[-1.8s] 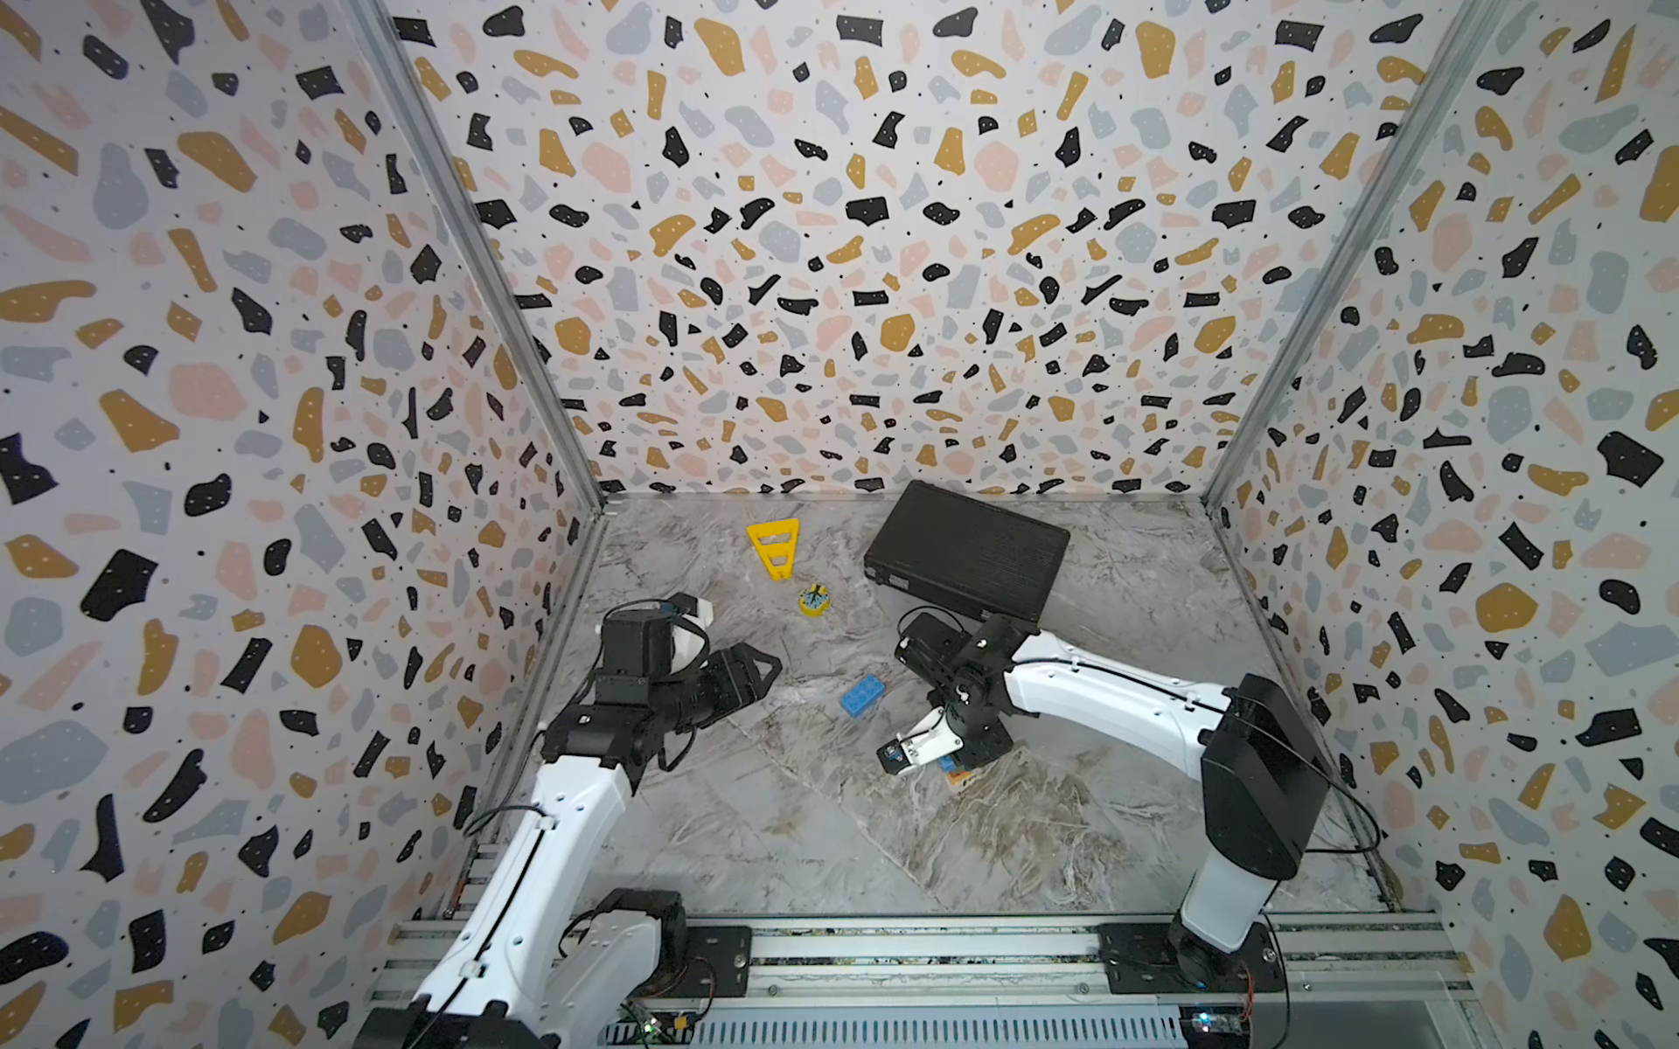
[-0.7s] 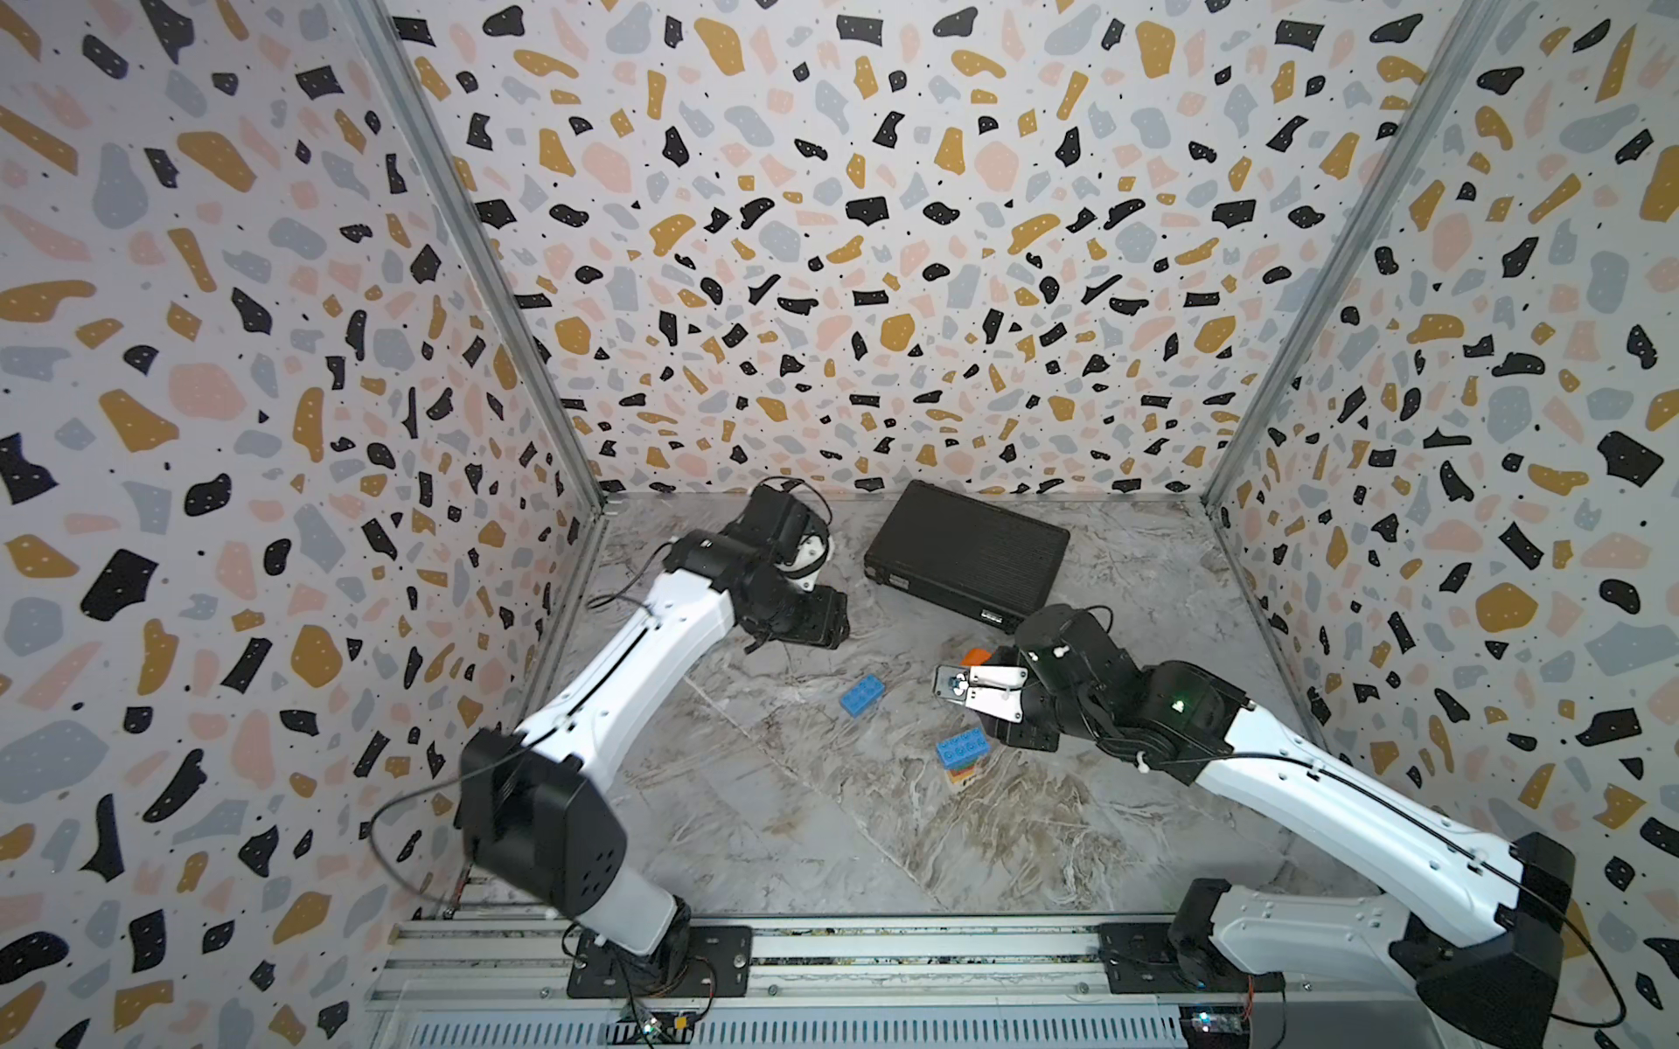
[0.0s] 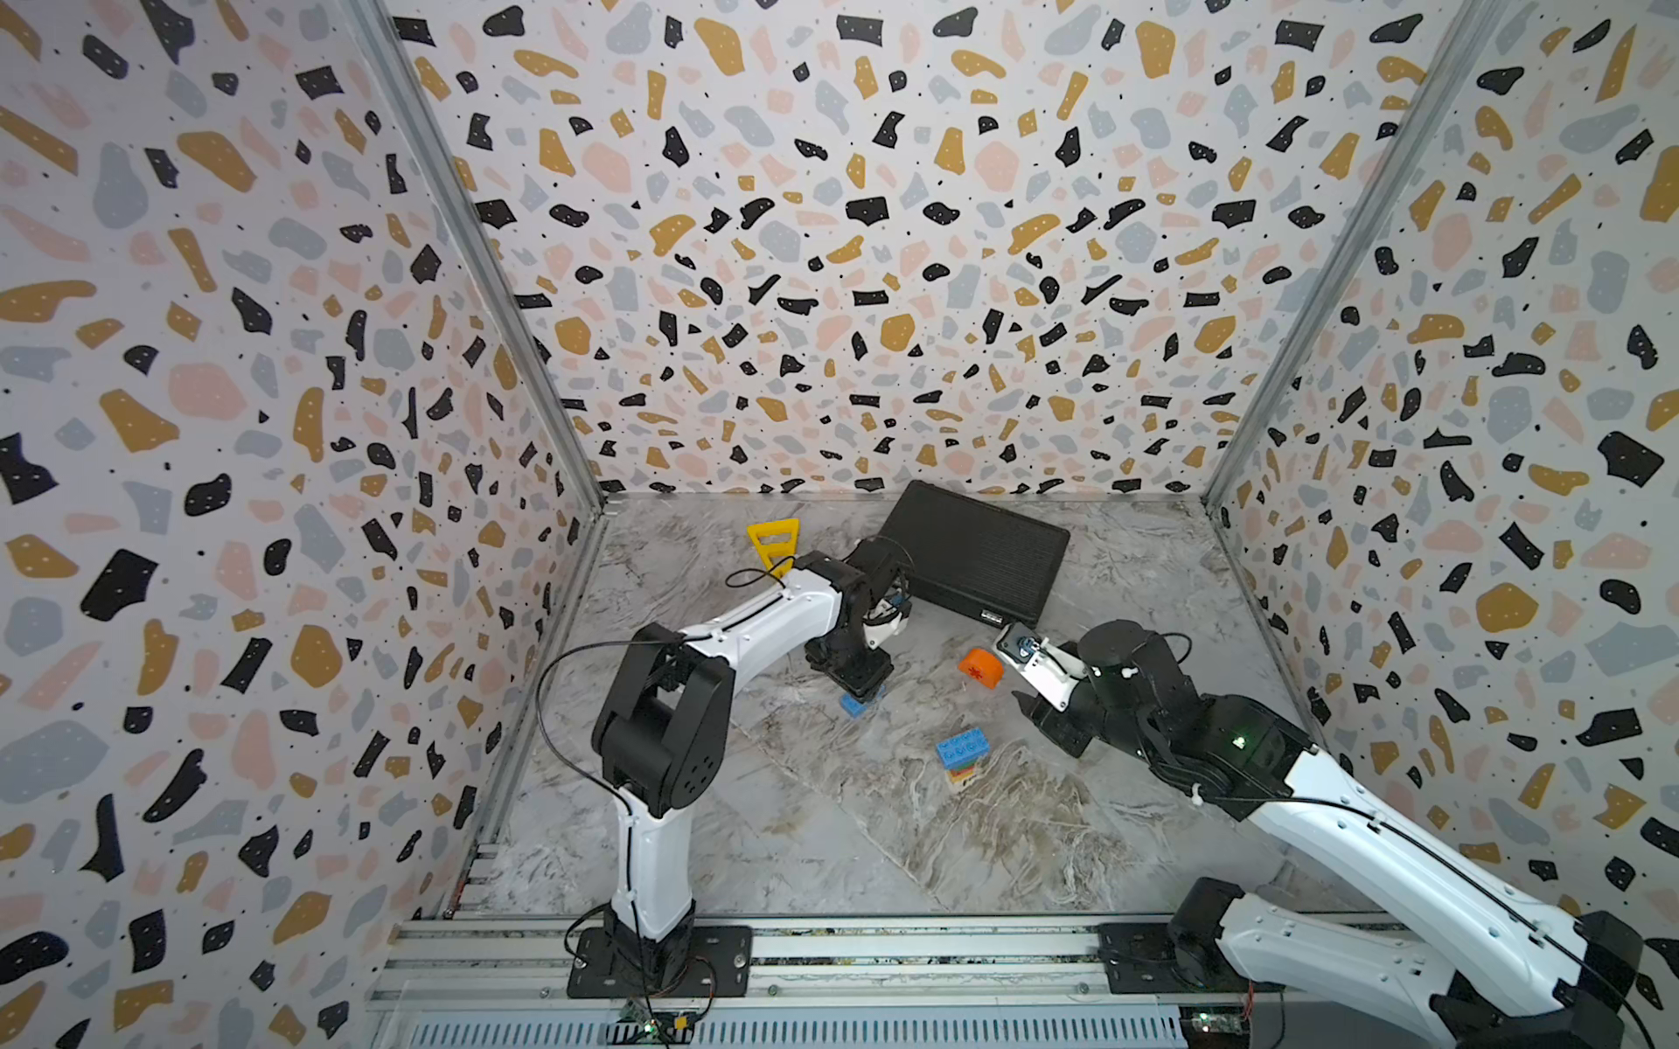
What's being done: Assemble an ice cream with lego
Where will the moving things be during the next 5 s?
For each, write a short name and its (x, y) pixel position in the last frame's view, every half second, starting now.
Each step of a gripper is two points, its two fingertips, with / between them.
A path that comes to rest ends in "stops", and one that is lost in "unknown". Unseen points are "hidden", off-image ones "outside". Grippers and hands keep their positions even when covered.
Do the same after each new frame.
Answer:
robot's left gripper: (843, 674)/(873, 699) (848, 676)/(877, 701) (850, 686)/(874, 707) (850, 688)/(871, 707) (854, 696)/(867, 708) (853, 694)/(870, 709) (857, 686)/(875, 702) (855, 689)/(873, 705) (858, 693)/(870, 704) (888, 678)/(901, 693) (930, 719)/(941, 738)
robot's right gripper: (1016, 693)/(1039, 659) (1015, 695)/(1038, 662) (1015, 694)/(1039, 662) (1015, 695)/(1038, 662) (1015, 696)/(1038, 664) (1015, 699)/(1038, 666) (1015, 702)/(1037, 669) (1013, 703)/(1035, 671) (1012, 704)/(1035, 671) (1056, 673)/(1086, 650) (1101, 660)/(1135, 646)

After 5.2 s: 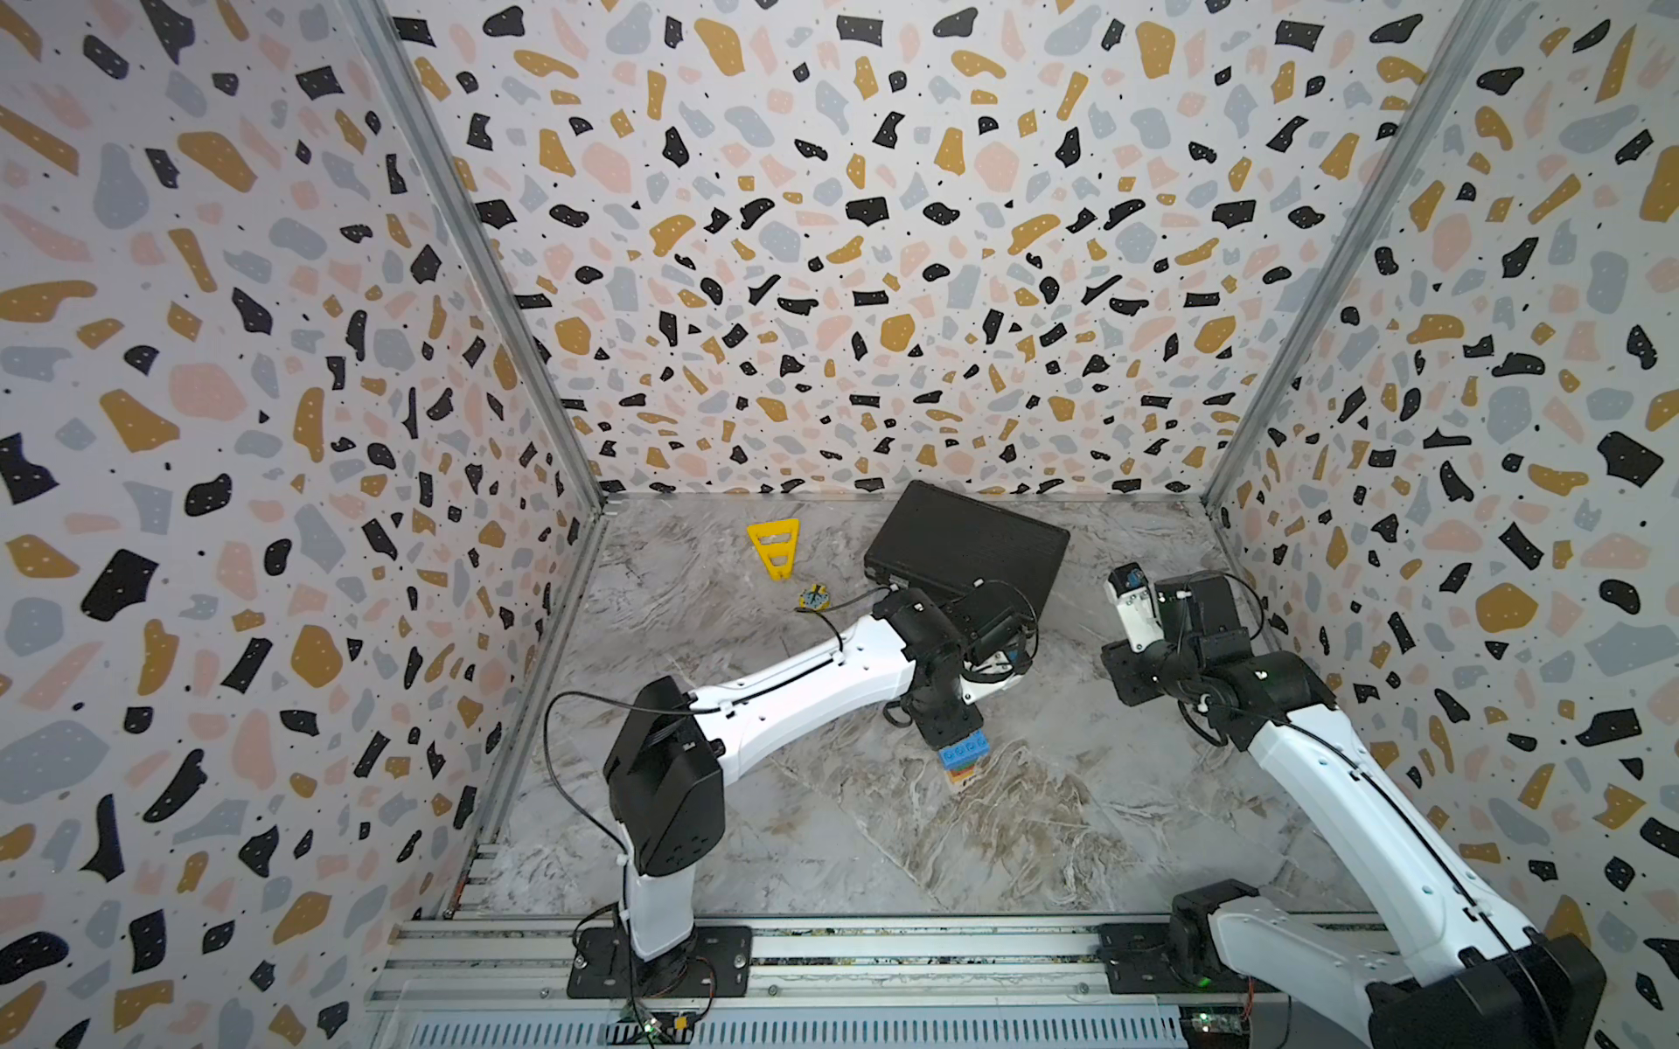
robot's left gripper: (940, 715)/(950, 733) (950, 735)/(960, 753) (956, 734)/(966, 752) (959, 735)/(969, 753) (961, 735)/(970, 753) (960, 736)/(970, 754) (960, 738)/(970, 756) (958, 736)/(969, 757) (948, 732)/(965, 766) (917, 707)/(945, 758) (905, 724)/(947, 769)
robot's right gripper: (1106, 659)/(1140, 647) (1116, 657)/(1151, 647) (1113, 657)/(1148, 648) (1111, 657)/(1145, 648) (1110, 658)/(1144, 649) (1108, 659)/(1142, 650) (1106, 659)/(1140, 650) (1105, 659)/(1139, 650) (1104, 659)/(1139, 650) (1071, 668)/(1103, 656) (993, 664)/(1018, 644)

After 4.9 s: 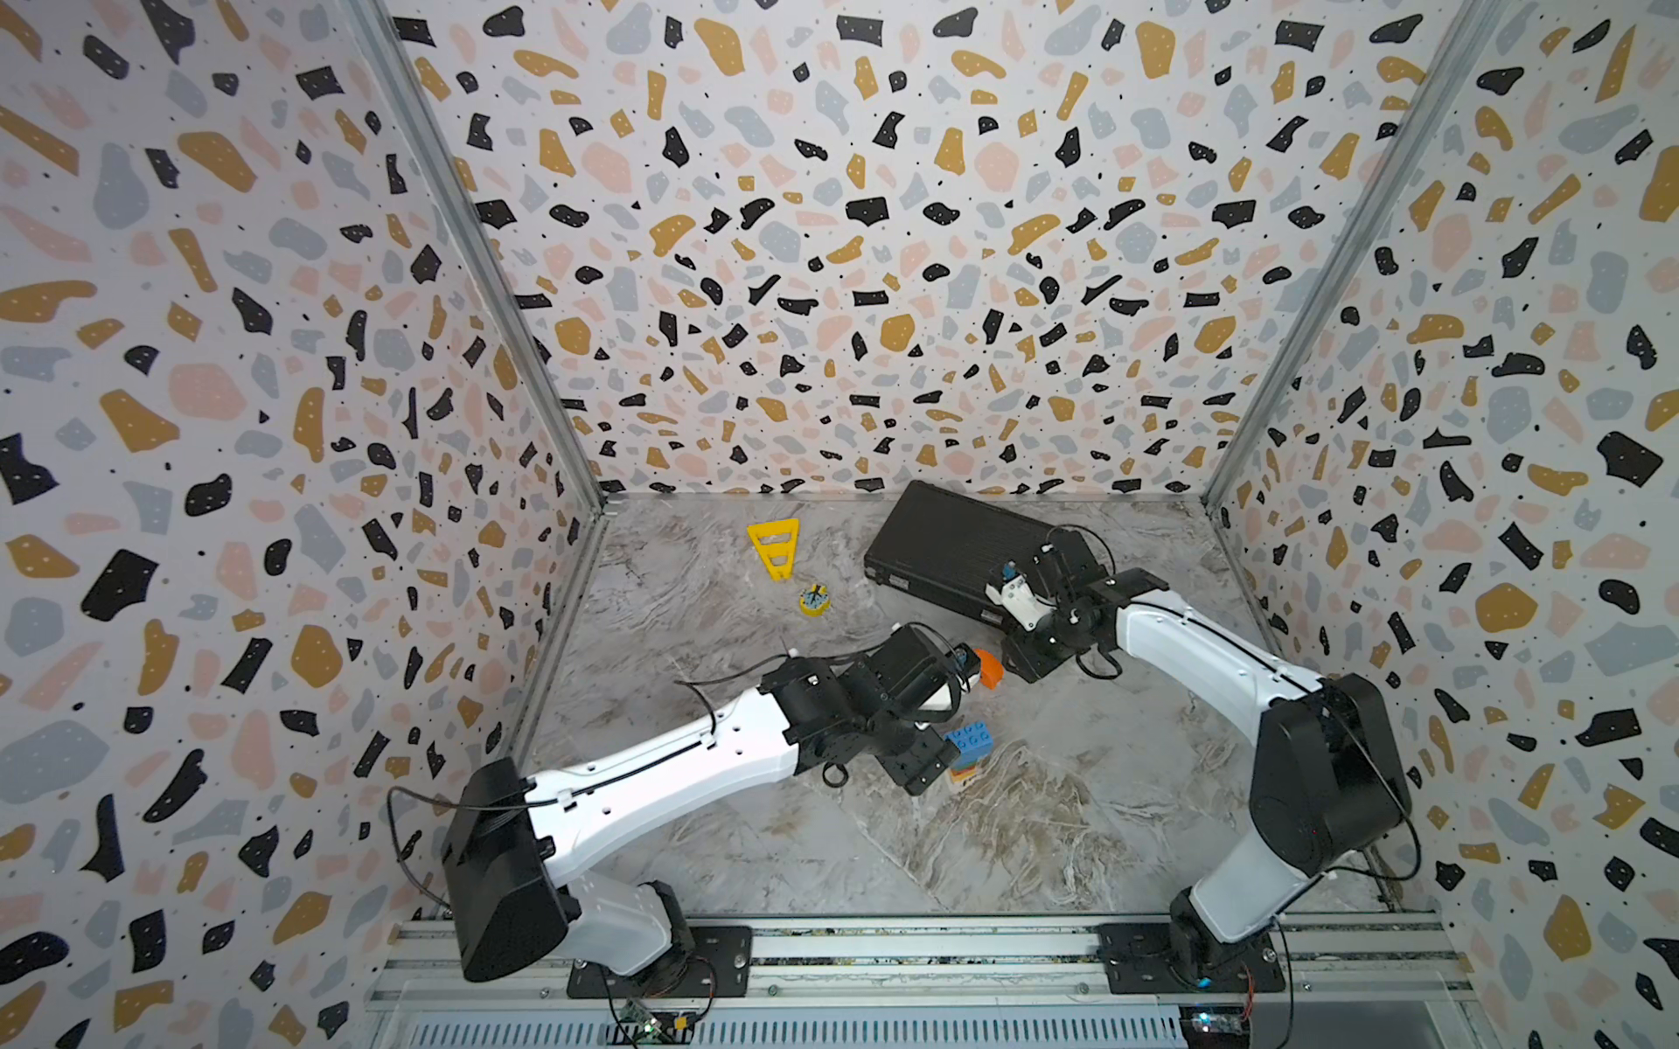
orange dome lego brick: (981, 666) (980, 667) (979, 668) (980, 665) (989, 649) (998, 633) (1000, 674) (980, 707) (968, 712) stops
robot's left gripper: (904, 711)/(946, 760) (903, 737)/(949, 773) (913, 740)/(958, 774) (903, 736)/(946, 769) (902, 717)/(944, 750) (884, 716)/(929, 750) (854, 703)/(902, 728) stops
robot's right gripper: (1004, 666)/(1029, 647) (978, 671)/(1001, 650) (975, 676)/(995, 657) (977, 668)/(990, 656) (977, 668)/(990, 657) (991, 645)/(1005, 633) (1006, 689)/(1020, 671) (984, 726)/(994, 706) (973, 728)/(982, 708) stops

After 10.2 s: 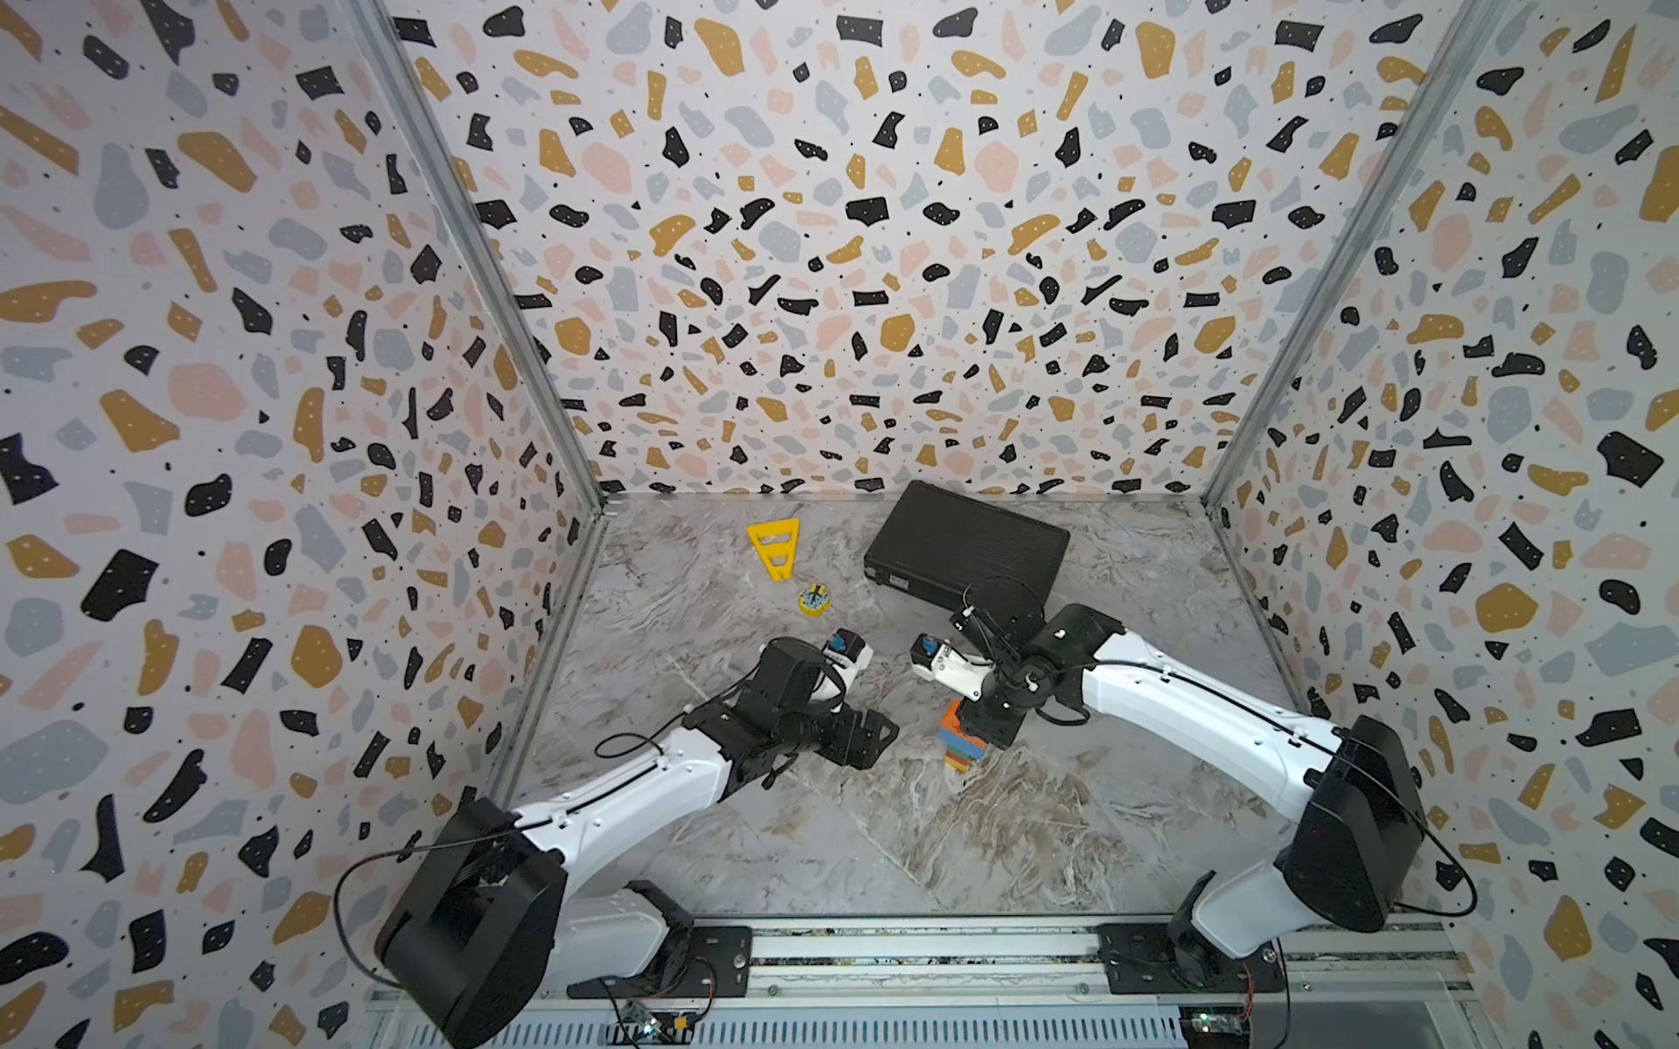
blue lego brick: (965, 734) (965, 734) (968, 732) (968, 732) (968, 732) (968, 732) (968, 732) (968, 732) (964, 728) (959, 722) (920, 701)
orange dome lego brick: (963, 719) (963, 719) (971, 719) (973, 716) (973, 716) (973, 716) (973, 716) (973, 716) (968, 712) (961, 706) (922, 681)
robot's left gripper: (850, 711)/(895, 732) (850, 711)/(896, 731) (850, 710)/(895, 731) (846, 722)/(892, 750) (896, 780)/(945, 822) (925, 771)/(978, 807) (931, 746)/(988, 776) (941, 733)/(999, 761) (941, 726)/(991, 749) (954, 734)/(972, 742) (916, 708)/(937, 716)
robot's right gripper: (970, 734)/(980, 715) (971, 728)/(983, 706) (968, 723)/(985, 691) (964, 713)/(985, 678) (1000, 700)/(1034, 666) (1032, 711)/(1069, 678) (1042, 719)/(1081, 685) (1046, 727)/(1085, 694) (1049, 733)/(1087, 701) (1047, 737)/(1085, 706) (1061, 723)/(1101, 695)

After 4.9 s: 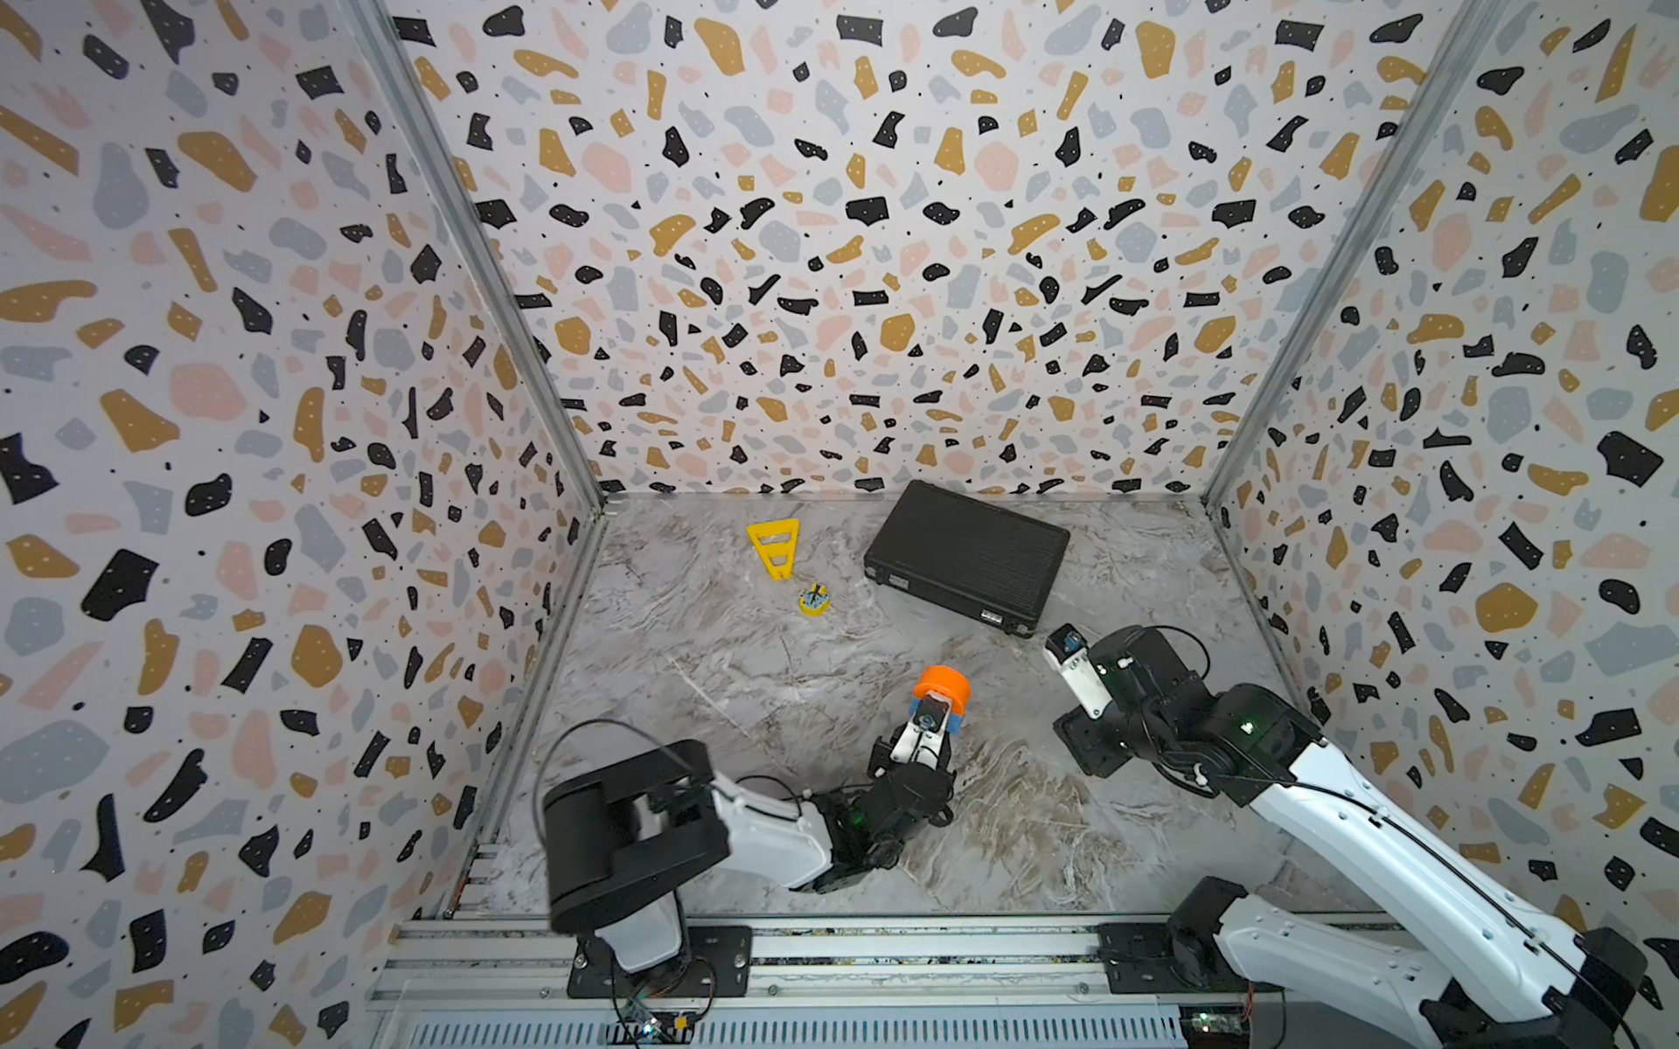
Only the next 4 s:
blue lego brick: (939, 705) (850, 687) hidden hidden hidden hidden (879, 726) stops
orange dome lego brick: (942, 687) (853, 658) hidden hidden hidden hidden (879, 705) stops
multicolored lego cone stack: hidden (847, 719) hidden (869, 769) (881, 763) stops
robot's left gripper: (926, 718)/(945, 726) (827, 724)/(850, 728) (824, 778)/(846, 777) (865, 782)/(885, 779) (868, 778)/(900, 774) (855, 759)/(909, 759) (758, 622)/(828, 632) (664, 694)/(730, 694) (665, 656)/(729, 654)
robot's right gripper: (1059, 729)/(1099, 700) (1067, 697)/(1106, 675) (1068, 690)/(1107, 671) (1065, 695)/(1104, 677) (1062, 695)/(1102, 676) (1062, 695)/(1103, 676) (1062, 692)/(1102, 674) (1094, 691)/(1136, 683) (1125, 634)/(1189, 639)

